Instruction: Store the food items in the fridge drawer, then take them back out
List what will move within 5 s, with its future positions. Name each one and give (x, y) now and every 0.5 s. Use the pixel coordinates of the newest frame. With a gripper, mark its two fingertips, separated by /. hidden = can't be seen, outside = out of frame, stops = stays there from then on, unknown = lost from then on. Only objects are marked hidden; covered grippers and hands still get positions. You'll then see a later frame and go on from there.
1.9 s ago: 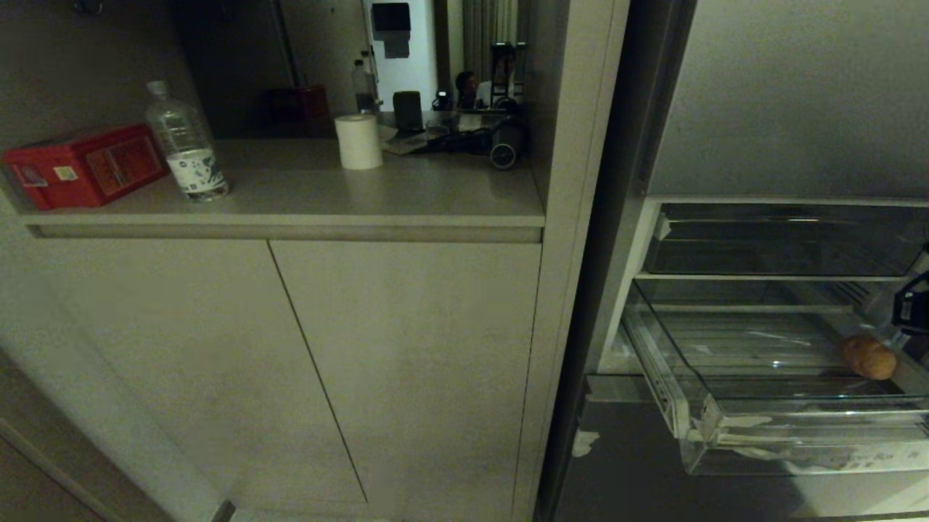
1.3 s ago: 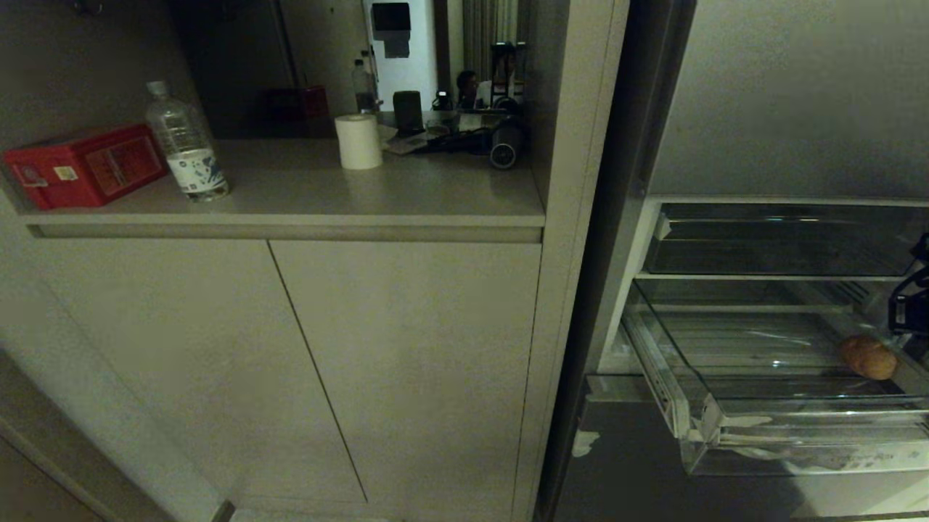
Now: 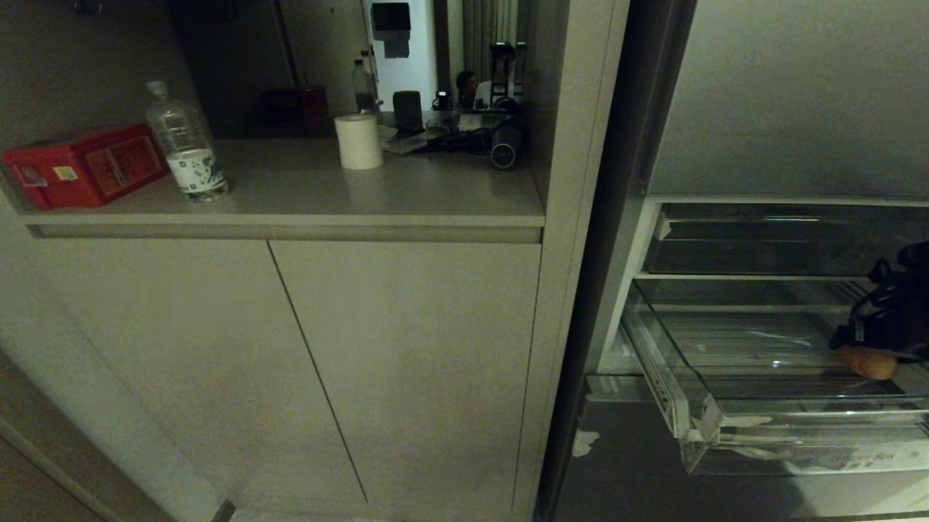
brown croissant: (869, 357) (869, 357) (862, 357) (859, 355) (855, 353) (848, 349) (857, 340) (893, 335) hidden hidden hidden
robot's right gripper: (827, 339)/(898, 352) (823, 341)/(897, 355) (826, 340)/(899, 353) (824, 346)/(898, 360) (835, 347)/(878, 357) (824, 338)/(866, 349) (830, 329)/(872, 339) (871, 320)/(920, 333) outside outside outside

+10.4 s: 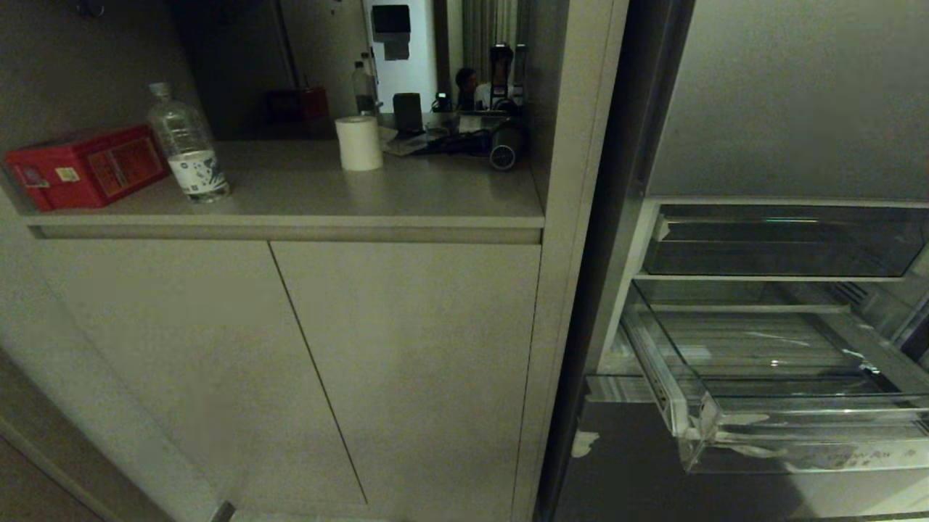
clear plastic fridge drawer: (791, 377) (783, 362) (775, 348) (765, 331) (755, 315) (755, 315) (749, 313) (741, 312) (695, 304) (553, 285) (456, 281)
silver fridge door: hidden hidden hidden hidden hidden hidden hidden hidden (893, 347) (823, 303) (768, 291)
robot's right gripper: outside (905, 425)/(907, 426) (843, 388)/(845, 389) (777, 354)/(778, 355) (742, 336)/(743, 336) (776, 344)/(777, 344) (889, 359)/(890, 360) outside outside outside outside

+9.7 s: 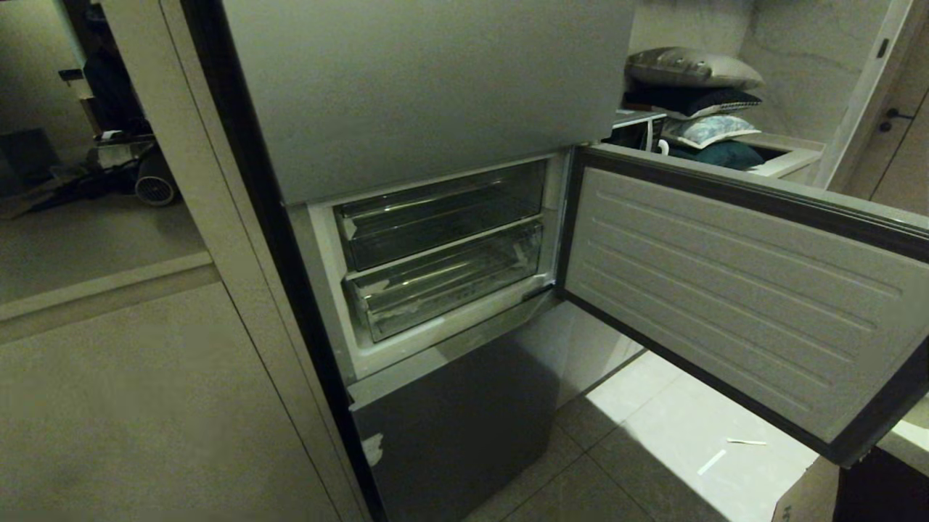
silver fridge door: (756, 287) (753, 304) (746, 320) (736, 335) (727, 342) (690, 345) (573, 341) (534, 328) (494, 311) (451, 270) (449, 267)
robot's right gripper: outside outside outside outside (891, 356)/(892, 357) (797, 322)/(798, 323) (697, 297)/(698, 298) (628, 276)/(629, 277) (535, 258)/(535, 258) (488, 254)/(489, 254) (508, 276)/(509, 276)

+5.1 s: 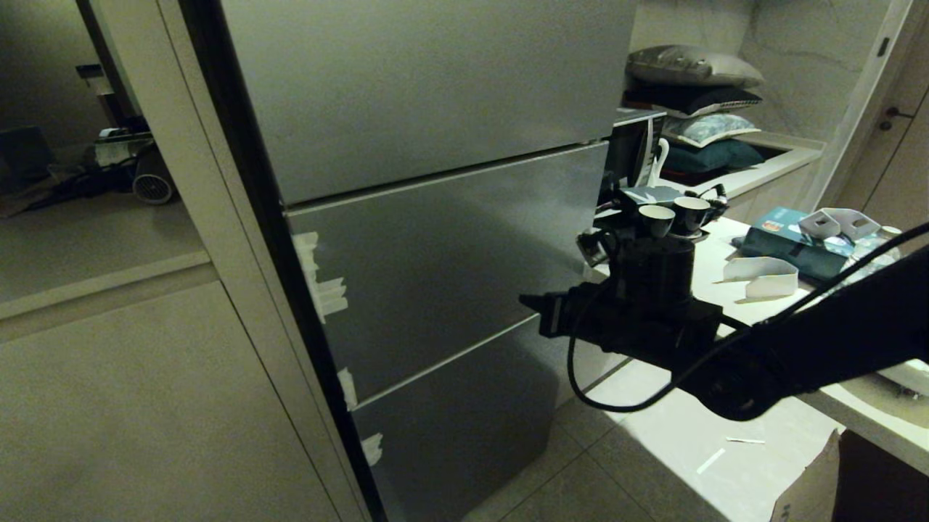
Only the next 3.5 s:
robot's right gripper: (521, 291)/(522, 291) (673, 342)/(675, 342) outside outside outside stops

